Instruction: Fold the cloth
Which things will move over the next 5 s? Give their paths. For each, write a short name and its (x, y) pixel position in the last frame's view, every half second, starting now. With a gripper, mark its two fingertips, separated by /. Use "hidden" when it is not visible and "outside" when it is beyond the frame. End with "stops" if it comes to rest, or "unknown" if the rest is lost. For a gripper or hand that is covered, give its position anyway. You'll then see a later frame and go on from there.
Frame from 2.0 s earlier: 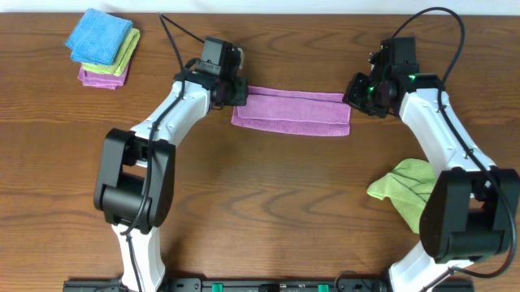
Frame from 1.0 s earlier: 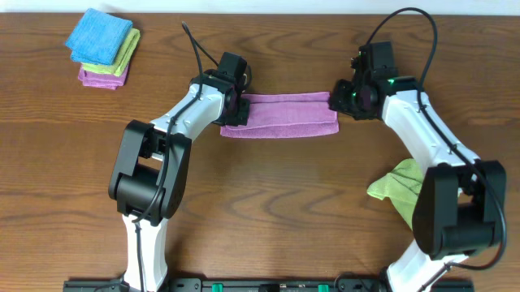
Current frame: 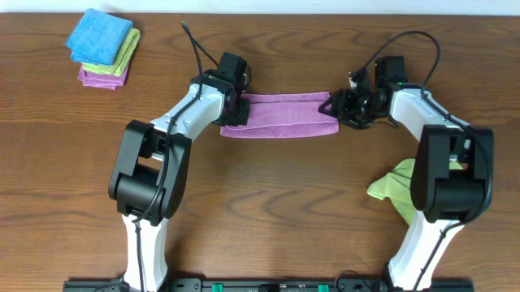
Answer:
purple cloth: (279, 115) (286, 115) (294, 116) (302, 116) (303, 116) (302, 115) (301, 114) (301, 113) (301, 113) (301, 113) (293, 115)
robot's left gripper: (234, 118)/(235, 119) (226, 105)/(227, 105) (171, 71)/(171, 71) (177, 72)/(178, 72) (177, 73)/(178, 73) (177, 73)/(178, 73) (178, 72)/(179, 72) (212, 99)/(244, 100) (249, 118)/(279, 119) (261, 125)/(287, 121) (262, 127)/(288, 120)
robot's right gripper: (320, 110)/(333, 117) (325, 121)/(325, 121) (371, 104)/(371, 104) (307, 101)/(307, 101) (307, 108)/(307, 108) (300, 116)/(305, 115) (271, 114)/(272, 114) (324, 96)/(324, 96) (342, 111)/(342, 111) (335, 112)/(335, 112) (313, 114)/(313, 114)

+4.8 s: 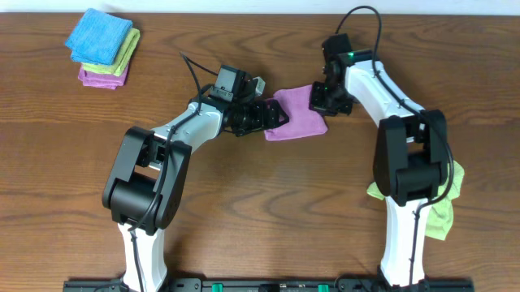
purple cloth: (295, 114) (289, 116) (286, 119) (206, 75) (125, 31) (81, 8) (90, 14) (92, 16) (96, 21) stops
robot's left gripper: (262, 126)/(288, 120) (262, 128)/(286, 122) (269, 129)/(269, 129) (175, 19)/(175, 19) outside (76, 12)/(76, 11) (86, 19)/(86, 18) (84, 16)/(85, 15) (90, 32)/(95, 25) (66, 50)/(67, 28) (64, 28)/(65, 19)
robot's right gripper: (319, 112)/(319, 112) (309, 114)/(309, 114) (310, 123)/(310, 123) (342, 113)/(342, 113) (334, 116)/(334, 116) (318, 121)/(318, 121) (313, 123)/(313, 123) (308, 124)/(308, 124) (304, 126)/(304, 126) (301, 124)/(301, 124) (295, 125)/(295, 125)

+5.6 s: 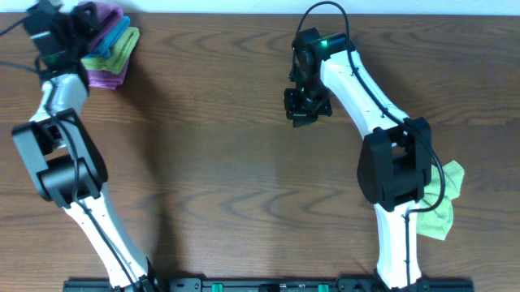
robot's left gripper: (91, 5)/(92, 4) (96, 26)/(97, 25) (114, 44)/(114, 44) (115, 35)/(116, 34) (108, 10)/(109, 9) (152, 29)/(153, 29) (157, 41)/(158, 41) (145, 112)/(154, 115) (131, 123)/(187, 143) (106, 135)/(162, 150) (116, 167)/(163, 169)
robot's right gripper: (295, 125)/(295, 125) (289, 127)/(289, 127) (285, 128)/(285, 128) (285, 127)/(285, 127) (284, 125)/(284, 125) (310, 91)/(310, 91) (329, 15)/(329, 15) (416, 95)/(438, 88) (383, 145)/(444, 123) (384, 171)/(442, 148) (384, 171)/(441, 149)

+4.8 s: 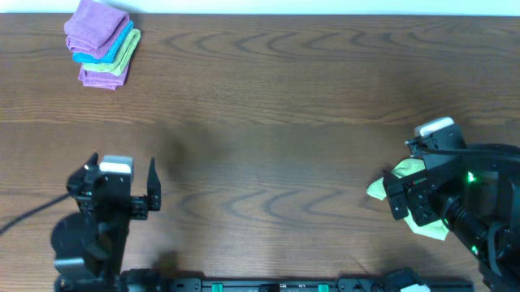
robot's left gripper: (101, 156)/(153, 161) (127, 175)/(170, 176) stops
robot's right gripper: (384, 171)/(442, 149) (384, 171)/(442, 149) (384, 171)/(442, 149) (384, 171)/(442, 149) (399, 164)/(461, 150) (375, 198)/(426, 187) (362, 204)/(408, 193) (353, 214)/(395, 203) stops

